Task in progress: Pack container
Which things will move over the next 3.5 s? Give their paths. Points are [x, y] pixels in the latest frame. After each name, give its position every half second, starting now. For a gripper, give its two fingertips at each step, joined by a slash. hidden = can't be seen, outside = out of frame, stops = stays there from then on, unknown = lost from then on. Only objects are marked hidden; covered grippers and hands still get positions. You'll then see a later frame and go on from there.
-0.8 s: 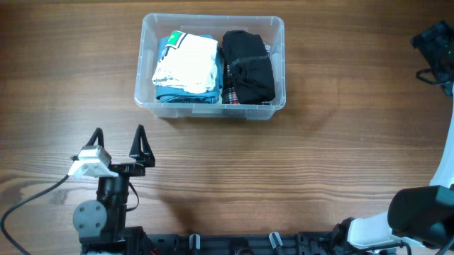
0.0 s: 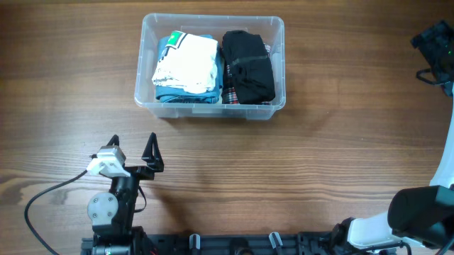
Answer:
robot's right gripper: [425, 40]/[449, 74] [425, 40]/[449, 74] [382, 25]/[417, 56] [349, 108]/[384, 113] [329, 128]/[363, 131] [325, 129]/[360, 130] stops

